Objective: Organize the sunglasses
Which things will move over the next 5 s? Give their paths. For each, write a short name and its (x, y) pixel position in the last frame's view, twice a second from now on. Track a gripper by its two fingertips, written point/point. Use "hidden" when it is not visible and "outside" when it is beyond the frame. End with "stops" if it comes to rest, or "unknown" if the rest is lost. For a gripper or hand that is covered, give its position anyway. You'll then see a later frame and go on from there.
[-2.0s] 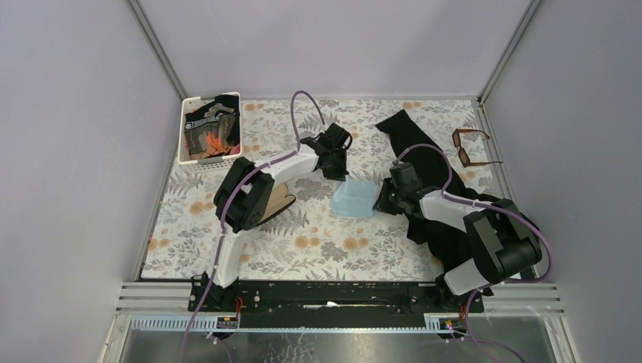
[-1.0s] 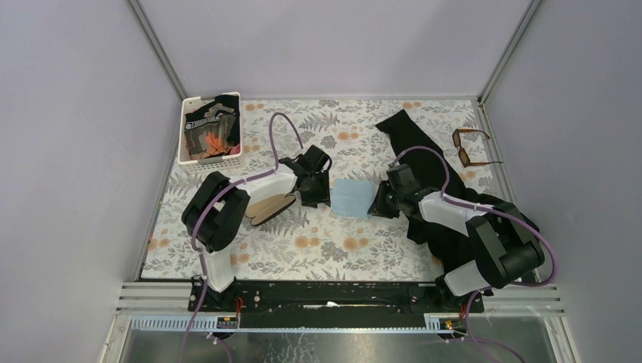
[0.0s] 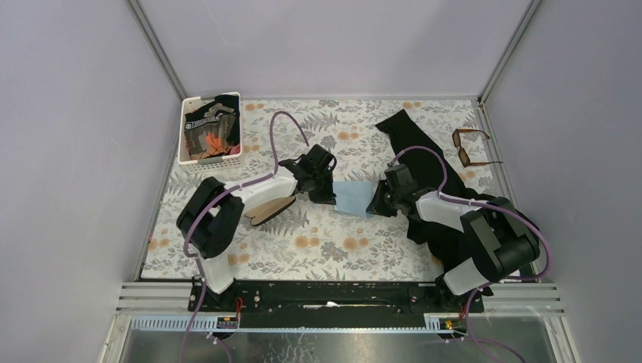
light blue cleaning cloth: (354, 199) (353, 201) (353, 201) (353, 201) (353, 201) (353, 201) (353, 201) (353, 204) (352, 210) stops
robot's left gripper: (334, 202)/(334, 202) (319, 195)/(334, 194) (318, 182)/(333, 181) (328, 179)/(335, 178) (332, 182)/(335, 182) (334, 185)/(334, 185) (333, 184)/(333, 184) (332, 191)/(332, 191) (330, 203)/(330, 203) stops
robot's right gripper: (368, 210)/(370, 211) (371, 207)/(376, 208) (370, 180)/(378, 182) (370, 182)/(376, 183) (370, 184)/(370, 184) (370, 185)/(370, 185) (371, 186)/(371, 186) (374, 190)/(374, 190) (374, 203)/(374, 203) (373, 207)/(373, 207) (372, 199)/(376, 200)

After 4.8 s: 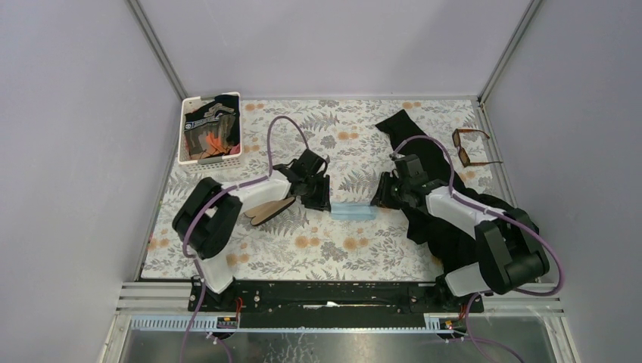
robot's left gripper: (324, 208)/(329, 208) (332, 202)/(337, 202) (332, 204)/(338, 203) (335, 202)/(340, 202) (329, 213)/(335, 213) (330, 220)/(333, 219) (333, 219)/(333, 219) (338, 211)/(338, 211) (337, 210)/(337, 210) (331, 209)/(336, 209) (332, 206)/(337, 205)
robot's right gripper: (372, 203)/(377, 204) (368, 204)/(369, 204) (370, 218)/(370, 218) (365, 206)/(365, 206) (375, 215)/(380, 216) (373, 219)/(377, 221) (374, 220)/(374, 220) (374, 215)/(374, 215) (376, 214)/(376, 214) (377, 210)/(382, 211) (374, 204)/(378, 205)

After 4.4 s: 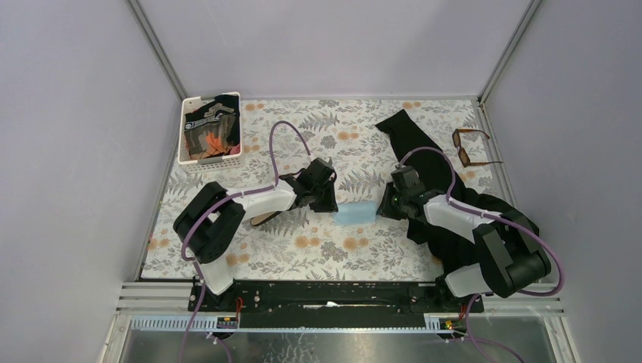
robot's left gripper: (333, 209)/(336, 209) (331, 206)/(337, 206) (334, 206)/(334, 206) (334, 202)/(334, 202) (328, 197)/(333, 196) (320, 205)/(334, 203) (331, 206)/(340, 205) (335, 207)/(342, 206) stops
robot's right gripper: (377, 212)/(381, 213) (374, 205)/(379, 206) (376, 205)/(376, 205) (376, 203)/(376, 203) (374, 202)/(379, 203) (369, 205)/(378, 206) (367, 205)/(375, 207) (366, 204)/(372, 206) (367, 204)/(374, 206) (369, 208)/(369, 208) (368, 210)/(377, 212)

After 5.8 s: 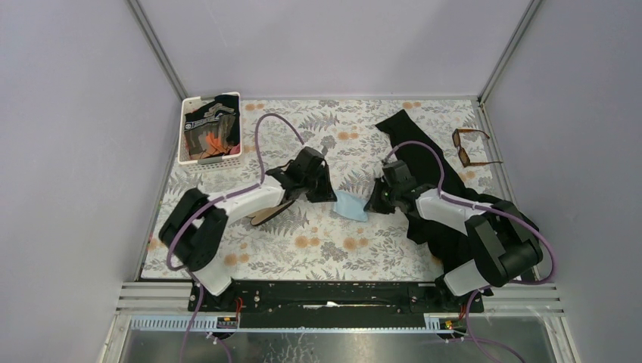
light blue cleaning cloth: (350, 207) (310, 193) (281, 198) (277, 208) (286, 213) (296, 213) (296, 211) stops
glasses case with tan lining: (270, 204) (270, 204) (270, 203) (273, 202) (282, 204) (294, 205) (294, 204) (295, 203) (294, 201) stops
robot's left gripper: (335, 198)/(335, 198) (290, 190)/(290, 190) (264, 203)/(264, 203) (261, 218)/(261, 218) (271, 221)/(271, 221) (285, 213)/(285, 213) (279, 208)/(279, 208) (277, 209)/(277, 209) (276, 211)/(276, 211) (275, 205)/(277, 205) (271, 198)/(275, 197)
robot's right gripper: (365, 208)/(365, 208) (323, 183)/(323, 183) (287, 186)/(287, 186) (289, 197)/(289, 197) (300, 211)/(300, 211) (314, 214)/(314, 214) (315, 211)/(315, 211) (315, 210)/(315, 210) (311, 207)/(315, 207) (309, 200)/(315, 199) (307, 200)/(307, 200)

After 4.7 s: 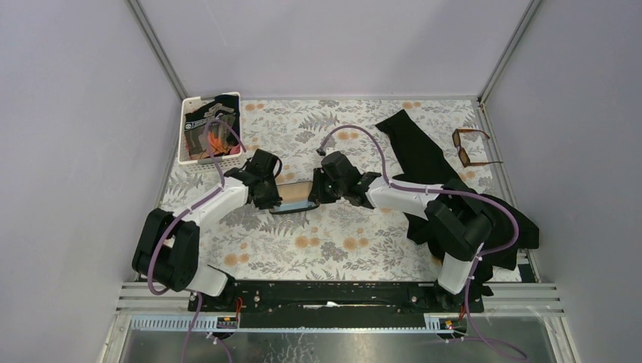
brown sunglasses: (471, 147) (471, 147) (471, 147) (471, 147) (471, 147) (471, 147) (470, 146) (465, 143) (454, 130) (390, 162) (365, 203)
robot's left gripper: (273, 205)/(277, 204) (270, 194)/(274, 193) (272, 190)/(277, 189) (294, 188)/(304, 187) (305, 194)/(315, 193) (309, 197)/(319, 197) (309, 196)/(319, 196) (309, 196)/(319, 196) (303, 182)/(313, 182) (279, 168)/(291, 165) (308, 185)/(319, 184)
robot's right gripper: (309, 199)/(311, 198) (309, 203)/(309, 203) (319, 182)/(330, 181) (405, 148)/(423, 156) (460, 143)/(475, 157) (475, 148)/(486, 162) (475, 158)/(479, 165) (473, 160)/(474, 161) (467, 153)/(467, 153) (387, 165)/(387, 165) (387, 210)/(387, 210)

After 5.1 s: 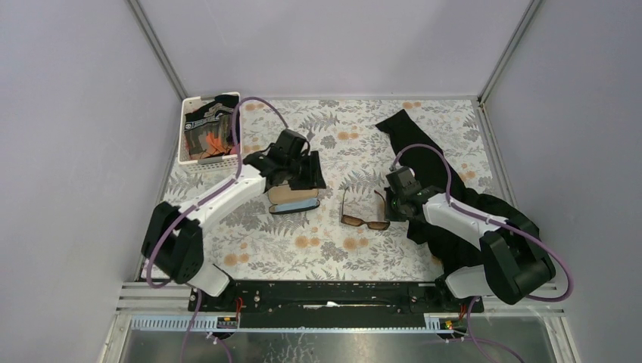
brown sunglasses: (364, 214) (364, 214) (367, 220) (368, 227) (368, 228) (368, 228) (364, 227) (354, 227) stops
robot's left gripper: (314, 187)/(325, 186) (338, 204)/(344, 205) (351, 219)/(351, 219) (359, 230)/(361, 231) (359, 200)/(362, 201) (367, 182)/(370, 182) (360, 198)/(363, 198) (361, 211)/(364, 212) (347, 184)/(350, 185) (331, 198)/(334, 198) (333, 211)/(337, 212)
robot's right gripper: (387, 217)/(387, 217) (386, 217)/(386, 217) (388, 218)/(388, 218) (376, 214)/(390, 214) (388, 211)/(393, 212) (384, 240)/(384, 240) (372, 239)/(372, 239) (366, 233)/(366, 233) (370, 227)/(378, 231) (359, 233)/(369, 236) (360, 232)/(360, 232)

